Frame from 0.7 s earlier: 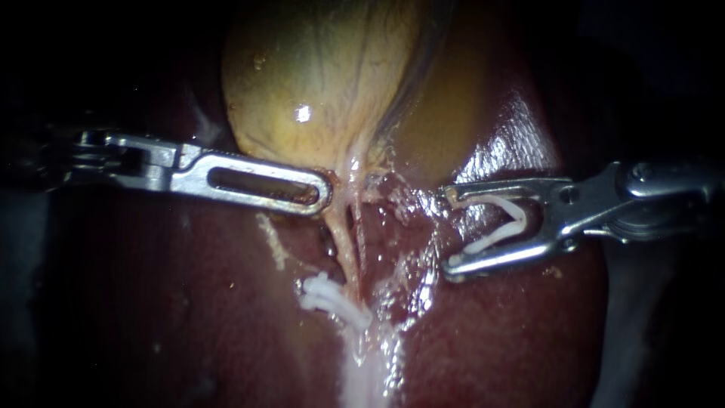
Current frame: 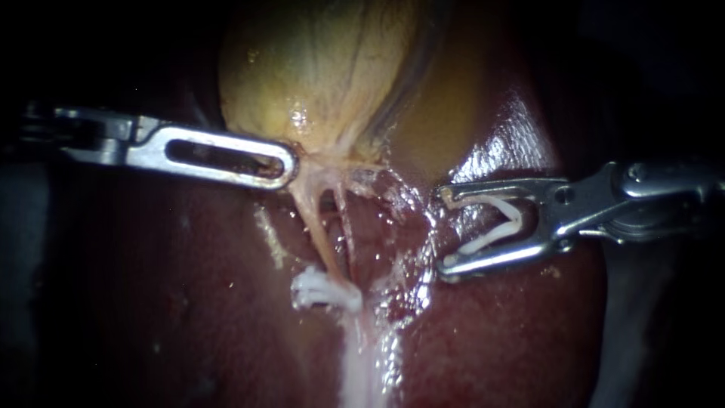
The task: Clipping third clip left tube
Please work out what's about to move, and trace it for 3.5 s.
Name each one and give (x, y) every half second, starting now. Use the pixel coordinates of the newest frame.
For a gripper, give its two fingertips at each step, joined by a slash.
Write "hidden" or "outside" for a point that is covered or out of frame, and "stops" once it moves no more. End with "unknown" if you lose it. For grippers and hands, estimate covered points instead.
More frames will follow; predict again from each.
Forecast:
white surgical clip: (485, 224) (462, 223) (433, 224) (379, 230) (325, 237) (299, 238) (290, 235) (281, 232)
right gripper: (437, 193)/(438, 271) (418, 191)/(414, 267) (394, 191)/(384, 265) (345, 200)/(331, 271) (296, 209)/(279, 277) (269, 216)/(254, 271) (257, 220)/(246, 258) (245, 225)/(238, 245)

